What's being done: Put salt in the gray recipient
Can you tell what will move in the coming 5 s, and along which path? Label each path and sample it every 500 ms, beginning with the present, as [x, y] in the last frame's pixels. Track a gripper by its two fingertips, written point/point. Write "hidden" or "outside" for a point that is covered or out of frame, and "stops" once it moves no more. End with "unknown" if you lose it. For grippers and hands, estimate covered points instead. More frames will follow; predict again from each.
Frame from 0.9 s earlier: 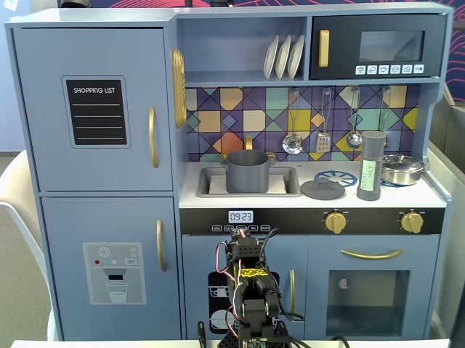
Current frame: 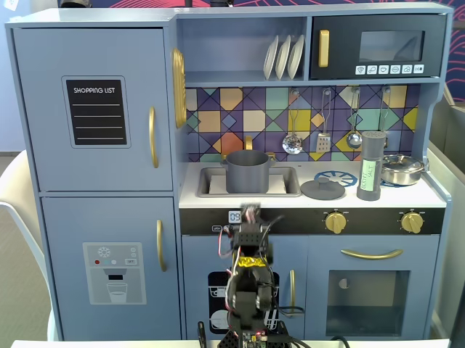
gray salt shaker with green label: [371, 166] [371, 166] [371, 166] [371, 166] [369, 165] [368, 162] [337, 151] [287, 134] [237, 118] [221, 116] [222, 122]
black robot gripper: [256, 233]/[250, 233] [310, 197]/[296, 196] [352, 176]/[329, 175] [374, 169]/[349, 168] [380, 166]/[357, 164] [381, 163]/[359, 161] [349, 149]/[330, 152] [295, 128]/[282, 140] [241, 107]/[233, 129] [226, 104]/[218, 127] [229, 111]/[218, 132]

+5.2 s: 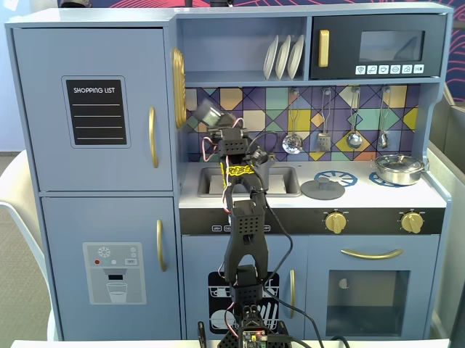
gray salt shaker with green label: [225, 126] [235, 133] [231, 108] [322, 97] [337, 120] [352, 143] [368, 166] stops
black robot gripper: [232, 115]/[220, 136] [240, 122]/[229, 143] [230, 93]/[228, 119] [334, 108]/[313, 104] [350, 128]/[329, 125] [367, 147]/[344, 145] [383, 167]/[360, 165] [384, 176]/[360, 175] [315, 184]/[303, 183] [251, 225]/[246, 225] [248, 253]/[243, 253]

